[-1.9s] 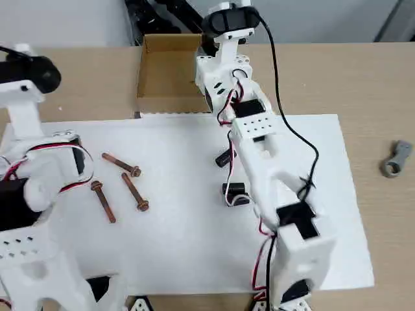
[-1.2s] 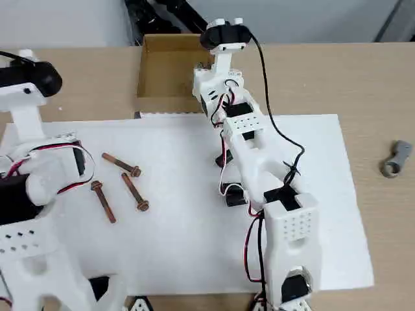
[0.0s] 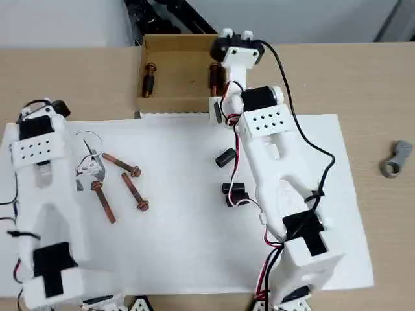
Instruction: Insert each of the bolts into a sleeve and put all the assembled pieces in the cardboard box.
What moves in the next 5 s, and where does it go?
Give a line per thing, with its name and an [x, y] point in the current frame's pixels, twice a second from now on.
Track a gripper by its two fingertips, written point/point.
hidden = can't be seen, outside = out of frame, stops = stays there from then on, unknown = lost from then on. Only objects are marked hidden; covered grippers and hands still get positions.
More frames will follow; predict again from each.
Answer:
copper bolt: [104, 201] [104, 201] [104, 201] [104, 201] [102, 201] [101, 204] [102, 212] [104, 211] [104, 211] [105, 210] [94, 200]
left gripper: [80, 190]/[102, 181] [86, 194]/[106, 185] [90, 197]/[109, 189] [91, 198]/[110, 190] [91, 196]/[107, 191] [91, 198]/[107, 192] [91, 204]/[108, 200] [88, 200]/[109, 196] [96, 213]/[112, 210] [101, 214]/[110, 212] [90, 202]/[99, 200]
right gripper: [220, 107]/[241, 105] [220, 109]/[241, 107] [220, 109]/[241, 107] [220, 109]/[241, 107] [220, 109]/[241, 107] [220, 109]/[241, 107] [220, 109]/[241, 107] [220, 109]/[241, 107] [220, 109]/[241, 107] [220, 109]/[241, 107] [221, 117]/[243, 117]

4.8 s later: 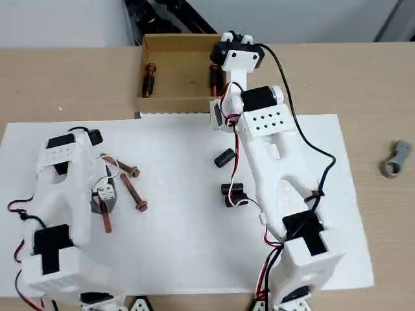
copper bolt: [104, 210] [79, 184] [75, 180] [72, 176] [70, 175] [71, 178] [71, 178] [68, 172] [46, 135] [63, 103] [100, 97]
black sleeve: [225, 157] [222, 158] [222, 158] [222, 158] [222, 158] [223, 160] [224, 162] [225, 164] hidden [255, 134] [242, 139]
left gripper: [101, 214]/[109, 213] [75, 183]/[84, 181] [71, 178]/[80, 176] [66, 173]/[77, 170] [65, 170]/[75, 168] [66, 173]/[76, 171] [66, 173]/[76, 171] [63, 168]/[73, 165] [41, 131]/[54, 128] [59, 93]/[72, 88] [96, 88]/[111, 84]
right gripper: [220, 109]/[241, 107] [221, 128]/[244, 131] [216, 137]/[239, 145] [211, 147]/[233, 160] [210, 151]/[230, 167] [209, 153]/[230, 168] [209, 155]/[231, 168] [209, 159]/[233, 169] [227, 145]/[244, 147] [238, 139]/[261, 131] [228, 143]/[252, 134]

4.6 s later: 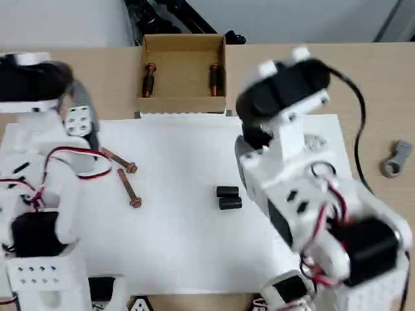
copper bolt: [68, 97] [108, 97] [149, 96] [181, 99] [181, 115] [188, 120] [194, 121] [187, 119] [180, 117] [187, 125] [194, 133]
black sleeve: [255, 134] [239, 141] [223, 147] [208, 153] [201, 158] hidden hidden hidden [198, 159] hidden hidden
left gripper: [64, 86]/[78, 81] [104, 89]/[119, 85] [143, 91]/[161, 88] [175, 96]/[194, 95] [176, 112]/[194, 111] [183, 116]/[201, 117] [189, 117]/[206, 119] [182, 116]/[199, 117] [175, 114]/[192, 115] [182, 123]/[198, 124] [189, 133]/[204, 134]
right gripper: [240, 138]/[265, 129] [225, 144]/[248, 135] [209, 150]/[232, 141] [196, 156]/[217, 146] [190, 164]/[209, 149] [189, 165]/[207, 150] [189, 165]/[207, 150] [189, 165]/[207, 149] [188, 165]/[207, 149] [188, 166]/[206, 151] [187, 167]/[206, 152]

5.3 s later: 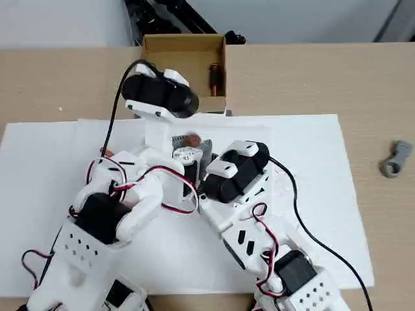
copper bolt: [215, 79] [215, 79] [215, 79] hidden hidden hidden [202, 79] stops
black sleeve: [215, 77] [215, 77] [215, 77] hidden hidden hidden [202, 77] stops
copper bolt: [194, 153] [217, 140] [232, 101] [225, 67] [210, 65] [201, 79] [178, 88] [168, 91] stops
black sleeve: hidden [226, 137] [231, 104] [224, 68] [210, 64] [202, 78] [179, 90] [171, 95] stops
left gripper: [184, 137]/[210, 140] [148, 123]/[167, 123] [112, 123]/[125, 124] [92, 140]/[105, 140] [88, 150]/[104, 150] [88, 150]/[111, 151] [88, 152]/[108, 153] [88, 158]/[113, 158] [82, 170]/[117, 161] [81, 178]/[113, 164] [98, 191]/[130, 182]
right gripper: [188, 169]/[206, 154] [207, 142]/[227, 135] [218, 100]/[239, 97] [212, 66]/[231, 63] [201, 65]/[218, 61] [196, 75]/[215, 72] [193, 82]/[215, 77] [200, 90]/[223, 86] [216, 107]/[241, 105] [224, 139]/[249, 139] [226, 170]/[250, 172]

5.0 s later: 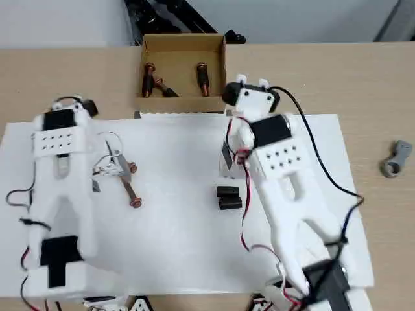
copper bolt: [130, 189] [129, 189] [128, 189] [125, 181] [121, 173] [119, 183] [123, 195] stops
left gripper: [98, 191]/[130, 182] [107, 198]/[134, 192] [117, 205]/[139, 201] [113, 191]/[129, 192] [110, 177]/[119, 183] [107, 183]/[112, 192] [106, 191]/[112, 202] [103, 192]/[118, 206] [106, 200]/[133, 196] [103, 198]/[130, 185] [104, 201]/[130, 188]
right gripper: [226, 170]/[250, 172] [229, 181]/[254, 182] [232, 192]/[257, 193] stops

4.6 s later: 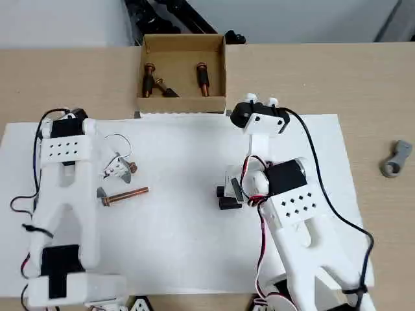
copper bolt: [124, 196] [124, 194] [125, 193] [119, 194] [111, 190] [104, 184] [89, 169] [76, 163] [74, 168] [76, 174] [77, 177]
copper bolt: [119, 160] [119, 160] [119, 160] hidden hidden [110, 161] stops
black sleeve: [228, 192] [228, 192] [228, 192] [222, 192] stops
black sleeve: [230, 203] [230, 203] [230, 203] [225, 203] stops
left gripper: [102, 197]/[128, 183] [105, 202]/[130, 189] [106, 202]/[129, 191] [108, 195]/[121, 190] [105, 187]/[114, 185] [99, 177]/[110, 176] [85, 162]/[95, 161] [71, 159]/[83, 159] [69, 164]/[81, 165] [70, 169]/[82, 169] [71, 171]/[83, 171]
right gripper: [232, 192]/[257, 193] [232, 192]/[257, 193] [232, 192]/[257, 193] [232, 192]/[257, 193] [228, 195]/[252, 195] [220, 200]/[245, 199] [217, 204]/[238, 193] [217, 202]/[235, 183] [219, 198]/[233, 177] [222, 195]/[231, 175] [223, 198]/[228, 178]

